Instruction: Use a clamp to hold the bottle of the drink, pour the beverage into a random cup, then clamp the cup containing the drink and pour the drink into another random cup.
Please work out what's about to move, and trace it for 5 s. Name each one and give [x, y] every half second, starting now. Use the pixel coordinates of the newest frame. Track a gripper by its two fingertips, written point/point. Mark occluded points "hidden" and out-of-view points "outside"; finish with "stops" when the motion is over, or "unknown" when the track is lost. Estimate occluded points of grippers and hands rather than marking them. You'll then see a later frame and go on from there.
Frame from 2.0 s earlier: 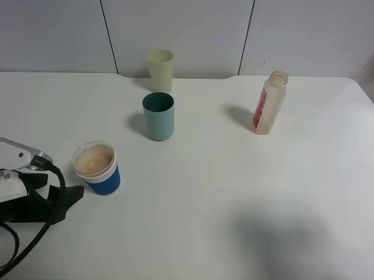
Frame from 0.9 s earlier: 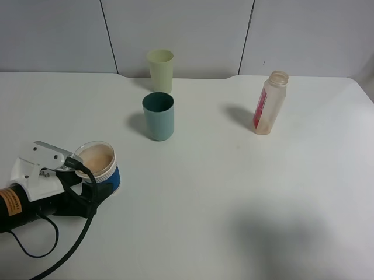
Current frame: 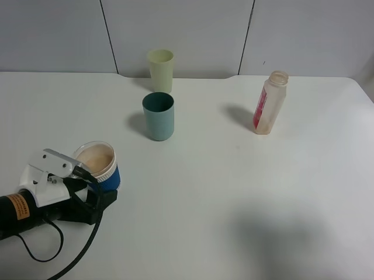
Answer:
clear cup with blue and white sleeve: [98, 169] [98, 169] [98, 169] [102, 166] [108, 161] [111, 160] [112, 160] [109, 152] [106, 142] [96, 121] [86, 102]
black two-finger gripper: [117, 195]/[88, 178] [116, 193]/[87, 176] [118, 188]/[89, 172] [125, 182]/[94, 166] [132, 175]/[100, 160] [135, 174]/[103, 159] [135, 174]/[103, 160] [132, 165]/[100, 153] [129, 154]/[96, 144] [121, 130]/[86, 125] [112, 111]/[76, 107]

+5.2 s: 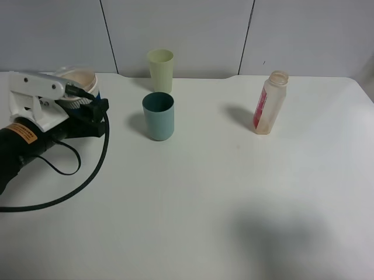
clear cup with blue and white sleeve: [81, 94] [87, 73] [100, 72] [112, 75] [120, 78] [122, 78] [124, 78] [126, 78] [128, 79] stops
black two-finger gripper: [108, 104]/[72, 100] [113, 83]/[78, 77] [125, 82]/[92, 76] [134, 86]/[103, 77] [140, 90]/[111, 79] [141, 90]/[113, 77] [141, 91]/[114, 76] [140, 94]/[116, 75] [140, 96]/[117, 74] [138, 97]/[119, 72] [138, 96]/[120, 68]

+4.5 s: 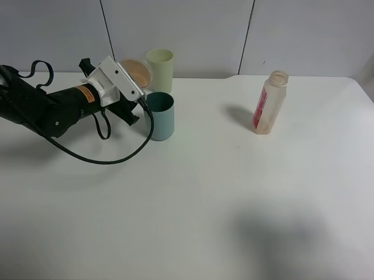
black two-finger gripper: [138, 97]/[119, 72] [138, 96]/[120, 68] [137, 95]/[122, 65] [136, 95]/[124, 62] [136, 95]/[126, 62] [136, 95]/[127, 62] [134, 94]/[126, 61] [132, 93]/[125, 60] [132, 92]/[126, 60] stops

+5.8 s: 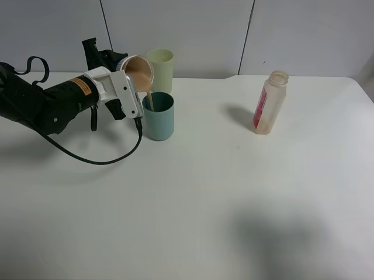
clear cup with blue and white sleeve: [131, 71] [135, 72] [138, 73] [139, 73] [139, 73] [138, 73] [138, 73] [138, 71] [138, 67] [137, 65] [137, 63]
black two-finger gripper: [131, 89]/[127, 55] [134, 89]/[131, 55] [137, 89]/[135, 55] [137, 89]/[137, 55] [137, 89]/[136, 55] [136, 89]/[136, 55] [134, 89]/[136, 54] [133, 86]/[135, 51] [133, 82]/[135, 47] [132, 79]/[135, 44] [132, 77]/[135, 42]

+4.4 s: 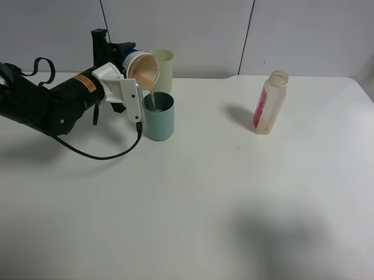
clear cup with blue and white sleeve: [137, 66] [137, 63] [139, 61] [144, 61] [146, 62] [144, 62] [144, 62] [144, 62] [140, 58] [136, 53] [140, 51]
black two-finger gripper: [132, 80]/[135, 45] [132, 77]/[135, 42] [134, 74]/[136, 38] [137, 74]/[140, 38] [139, 75]/[143, 39] [134, 74]/[141, 38] [132, 73]/[141, 38] [132, 72]/[141, 37] [141, 72]/[134, 37] [151, 66]/[122, 42] [162, 63]/[127, 49]

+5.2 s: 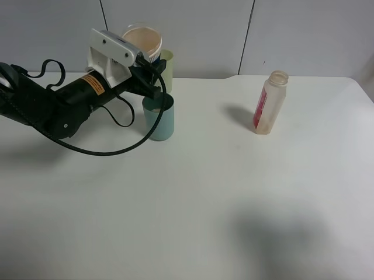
clear cup with blue and white sleeve: [142, 51] [114, 56] [89, 61] [78, 70] [68, 74] [72, 87] [75, 90] [78, 88] stops
black two-finger gripper: [166, 64]/[130, 52] [137, 65]/[104, 57] [111, 68]/[78, 63] [99, 76]/[67, 72] [89, 81]/[58, 77] [92, 93]/[63, 89] [95, 96]/[67, 93] [97, 93]/[70, 90] [99, 93]/[72, 90] [102, 94]/[72, 91] [104, 93]/[66, 90]

